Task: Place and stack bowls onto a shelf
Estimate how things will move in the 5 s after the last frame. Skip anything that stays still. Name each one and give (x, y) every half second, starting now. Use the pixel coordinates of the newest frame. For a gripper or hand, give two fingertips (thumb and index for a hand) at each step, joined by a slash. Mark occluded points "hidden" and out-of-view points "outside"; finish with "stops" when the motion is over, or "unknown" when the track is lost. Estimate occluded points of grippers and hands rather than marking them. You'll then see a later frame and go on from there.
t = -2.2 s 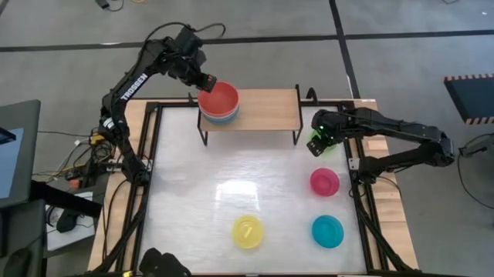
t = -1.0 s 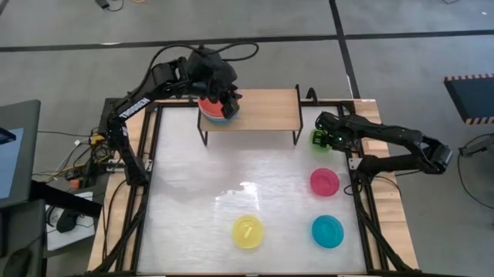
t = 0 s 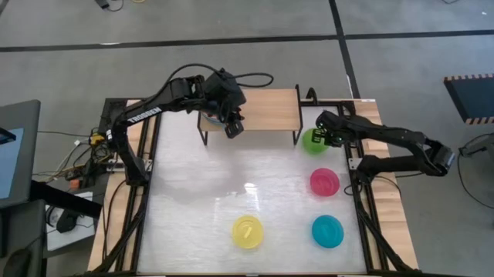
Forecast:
green bowl: (316, 142) (316, 147) (301, 149) (287, 149) (278, 146) (276, 138) (278, 112) (279, 92) (278, 99) (276, 104) (272, 105)
robot's left gripper: (241, 110)/(244, 117) (249, 106)/(252, 113) (265, 127)/(268, 133) (272, 130)/(274, 137) (273, 130)/(275, 136) (272, 127)/(272, 127) (273, 104)/(273, 104) (273, 72)/(273, 72) (279, 82)/(279, 82) (272, 91)/(272, 91) (269, 92)/(269, 92)
robot's right gripper: (327, 143)/(327, 143) (327, 147)/(327, 147) (315, 144)/(315, 144) (296, 140)/(296, 140) (286, 135)/(286, 135) (285, 133)/(286, 132) (305, 110)/(307, 108) (325, 103)/(327, 102) (321, 110)/(323, 109) stops

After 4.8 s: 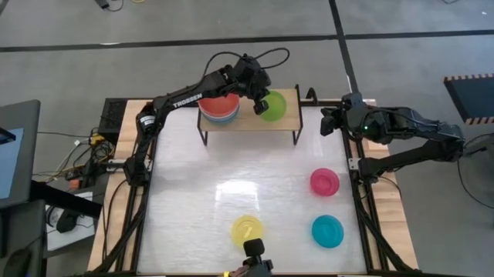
pink bowl: (324, 182) (324, 182) (324, 182) (324, 182) (324, 182) (324, 182) (324, 182) (324, 182) (324, 182) (320, 179) (308, 179)
robot's left gripper: (269, 92)/(269, 92) (269, 90)/(269, 90) (267, 86)/(269, 91) (262, 74)/(265, 81) (262, 83)/(266, 90) (247, 94)/(251, 100) (244, 119)/(247, 125) (248, 128)/(250, 136) (249, 129)/(252, 136) (249, 132)/(252, 140) (262, 153)/(265, 160)
robot's right gripper: (321, 110)/(323, 109) (318, 111)/(321, 110) (317, 111)/(319, 110) (317, 111)/(319, 110) (315, 120)/(318, 119) (316, 145)/(318, 143) (318, 165)/(325, 161) (325, 175)/(332, 169) (328, 175)/(332, 172) (327, 173)/(327, 173) (315, 175)/(316, 175)

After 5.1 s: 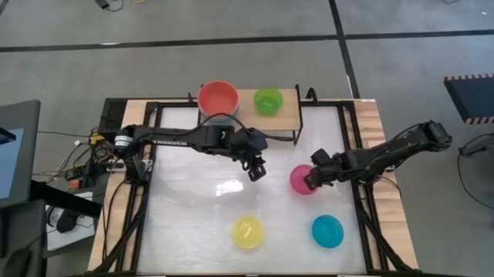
pink bowl: (305, 179) (294, 166) (285, 156) (277, 150) (274, 144) (274, 133) (274, 122) (273, 110) (272, 98) (270, 86) (269, 92)
robot's left gripper: (263, 154)/(266, 161) (268, 156)/(272, 164) (270, 151)/(276, 161) (263, 134)/(269, 146) (265, 135)/(268, 140) (265, 133)/(265, 133) (265, 125)/(265, 125) (266, 72)/(266, 72) (268, 63)/(268, 63) (264, 67)/(264, 67) (269, 77)/(269, 77)
robot's right gripper: (312, 173)/(313, 173) (302, 157)/(302, 157) (294, 144)/(294, 143) (286, 137)/(286, 137) (283, 134)/(283, 134) (279, 138)/(282, 132) (285, 126)/(292, 116) (294, 115)/(301, 107) (295, 112)/(303, 106) (296, 109)/(303, 105) (292, 114)/(299, 110)

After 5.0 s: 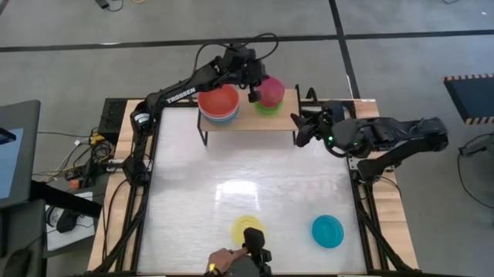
human hand: (237, 259)/(246, 249) (235, 259)/(242, 249) (233, 260)/(238, 245) (233, 259)/(238, 245) (231, 261)/(235, 246) (230, 262)/(233, 247) outside outside outside outside outside
robot's left gripper: (269, 77)/(269, 77) (267, 81)/(267, 81) (265, 76)/(266, 83) (263, 73)/(265, 79) (260, 74)/(262, 80) (261, 63)/(263, 69) (268, 98)/(270, 104) (277, 123)/(278, 127) (260, 124)/(261, 128) (239, 146)/(240, 149) (244, 154)/(245, 159)
robot's right gripper: (292, 114)/(299, 110) (288, 116)/(296, 112) (289, 113)/(297, 110) (289, 114)/(297, 110) (289, 114)/(297, 110) (295, 127)/(303, 123) (303, 169)/(309, 163) (316, 198)/(320, 190) (318, 200)/(321, 193) (325, 211)/(326, 202) (327, 226)/(327, 217)

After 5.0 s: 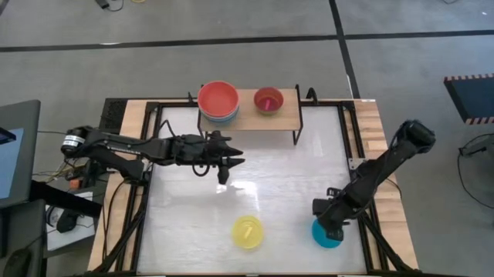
teal bowl: (327, 232) (327, 219) (326, 218) (318, 210) (299, 185) (286, 162) (282, 156) (275, 155) (271, 120) (267, 89) (266, 88)
robot's left gripper: (244, 154)/(245, 159) (244, 153)/(246, 159) (245, 147)/(247, 153) (255, 152)/(257, 157) (273, 151)/(275, 157) (277, 145)/(279, 152) (274, 143)/(274, 145) (270, 139)/(270, 139) (264, 106)/(264, 106) (253, 75)/(253, 75) (262, 75)/(262, 75)
robot's right gripper: (327, 226)/(327, 217) (326, 217)/(327, 213) (325, 210)/(328, 200) (324, 202)/(325, 200) (303, 176)/(303, 176) (295, 153)/(295, 152) (291, 148)/(291, 147) (285, 152)/(289, 147) (285, 134)/(292, 126) (289, 140)/(296, 133) (290, 142)/(297, 137)

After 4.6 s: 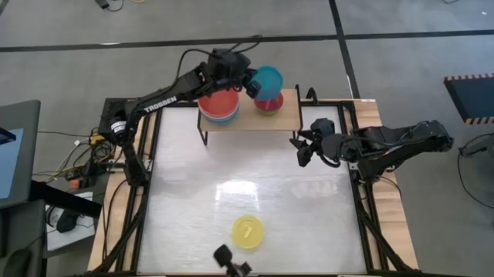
teal bowl: (266, 83) (266, 90) (267, 93) (268, 98) stops
yellow bowl: (248, 232) (248, 232) (248, 232) (248, 232) (248, 232) (248, 232) (248, 232) (248, 232) (251, 230) (256, 226) (260, 219)
robot's left gripper: (255, 71)/(255, 71) (262, 75)/(262, 75) (263, 79)/(263, 79) (257, 70)/(261, 77) (254, 66)/(257, 73) (248, 104)/(251, 109) (233, 146)/(235, 152) (223, 173)/(224, 179) (213, 192)/(214, 197) (222, 204)/(223, 209) (246, 204)/(249, 213)
robot's right gripper: (290, 140)/(297, 133) (290, 144)/(298, 138) (290, 143)/(297, 138) (289, 143)/(297, 138) (290, 148)/(298, 143) (278, 176)/(284, 169) (254, 210)/(258, 202) (249, 220)/(254, 214) (253, 224)/(256, 220) (258, 220)/(259, 220) (269, 207)/(270, 207)

